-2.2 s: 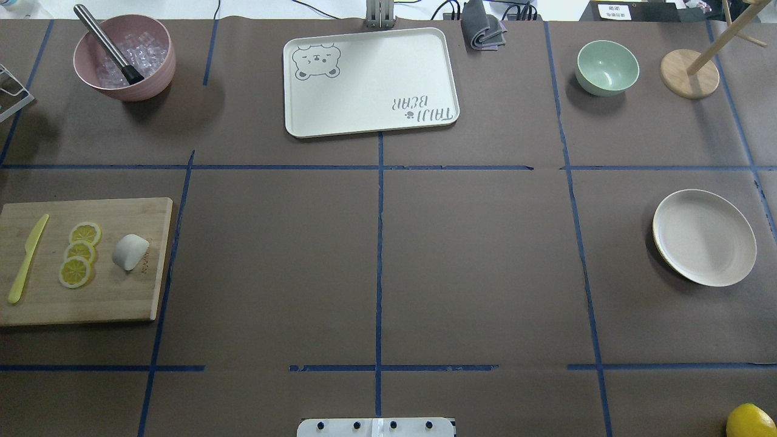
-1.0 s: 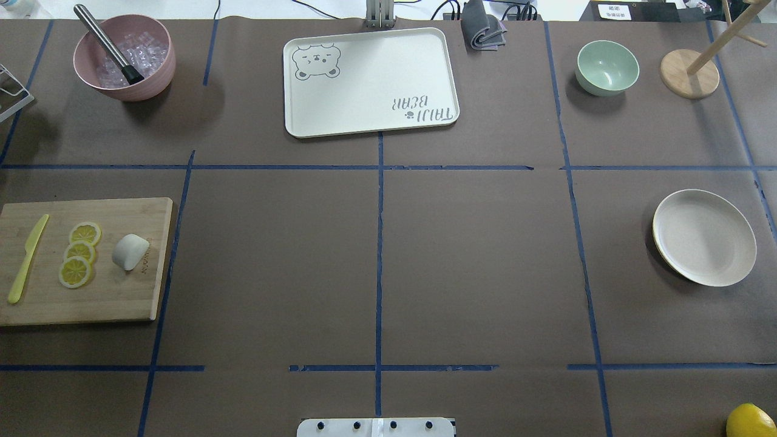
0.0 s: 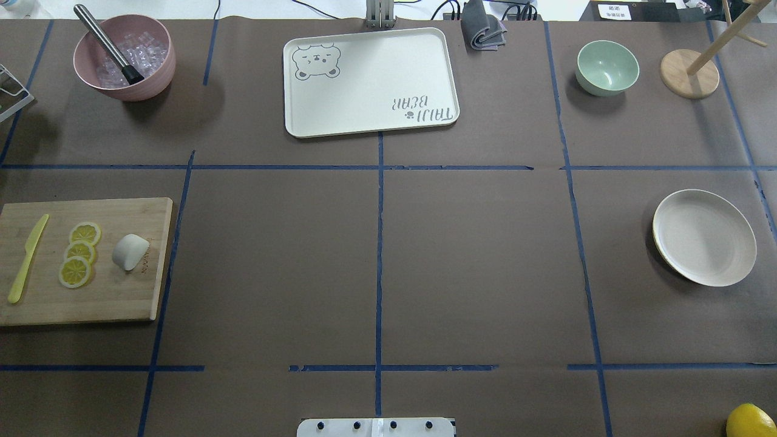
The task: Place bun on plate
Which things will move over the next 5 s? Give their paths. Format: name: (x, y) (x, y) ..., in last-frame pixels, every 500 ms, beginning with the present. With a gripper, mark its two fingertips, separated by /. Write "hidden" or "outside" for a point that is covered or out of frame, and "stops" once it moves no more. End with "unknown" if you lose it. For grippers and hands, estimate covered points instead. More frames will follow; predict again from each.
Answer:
round white plate: (704, 238) (704, 238) (704, 238) (704, 238) (704, 238) (704, 238) (697, 231) (660, 216) (608, 197) (538, 183) (433, 196)
robot's left gripper: outside outside outside/(11, 218) stops
robot's right gripper: outside outside outside (753, 210)/outside (737, 219)/(775, 219) (730, 223)/(765, 224) (733, 224)/(743, 224) (727, 225)/(729, 225) (672, 194)/(673, 194) (553, 190)/(555, 190) (474, 204)/(476, 205)

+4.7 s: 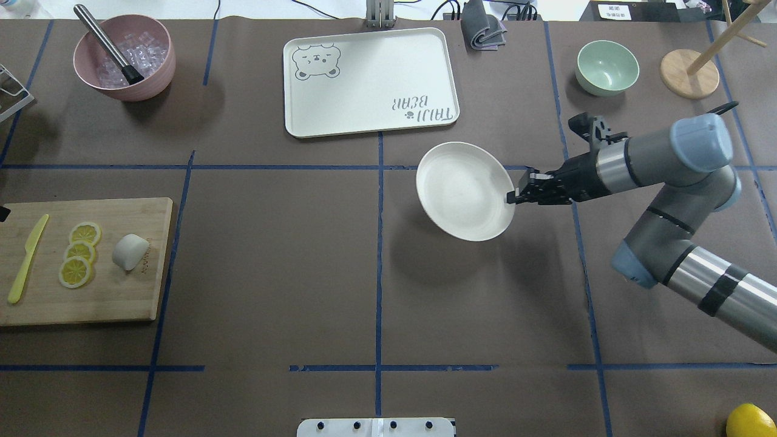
round white plate: (466, 191) (417, 198) (397, 200) (393, 208) (389, 216) (386, 222) stops
robot's left gripper: outside/(10, 218) outside/(11, 218) outside/(11, 219) outside/(11, 219) outside/(11, 219) outside/(19, 218) (41, 211)/(86, 224) (97, 233)/(140, 249) (111, 234)/(152, 250) (112, 237)/(151, 253) (115, 242)/(152, 257)
robot's right gripper: (512, 197)/(513, 198) (461, 207)/(462, 207) (443, 207)/(445, 207) (440, 216)/(441, 216) (435, 222)/(438, 223) (428, 206)/(461, 217) (497, 174)/(533, 189) (595, 183)/(635, 187) (630, 189)/(673, 188) stops

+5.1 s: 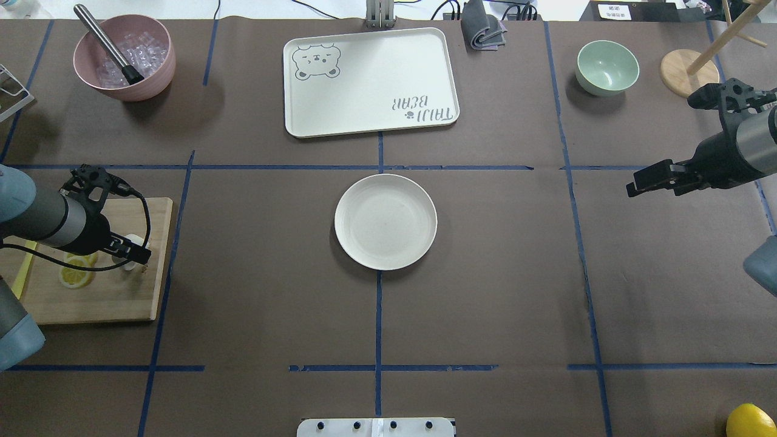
white bun: (130, 251) (130, 251) (153, 243) (204, 235) (303, 245) hidden hidden hidden hidden hidden hidden
robot's left gripper: (116, 243)/(152, 258) (128, 246)/(150, 255) (137, 246)/(152, 252) (200, 230)/(215, 232) (301, 241)/(318, 240) (365, 232)/(381, 230) (383, 227)/(399, 226) (383, 230)/(401, 228) (382, 230)/(401, 228) (382, 230)/(403, 228) (373, 228)/(412, 225)

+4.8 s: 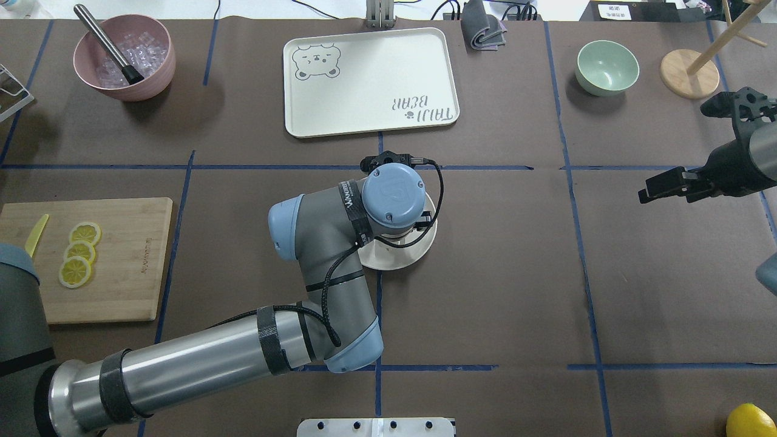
robot's left gripper: (377, 230)/(408, 227) (349, 216)/(394, 214) (202, 186)/(253, 196) outside/(43, 184) outside outside outside outside outside outside outside
robot's right gripper: (641, 198)/(685, 197) (645, 198)/(688, 197) (700, 194)/(745, 188) outside outside outside outside outside outside outside outside

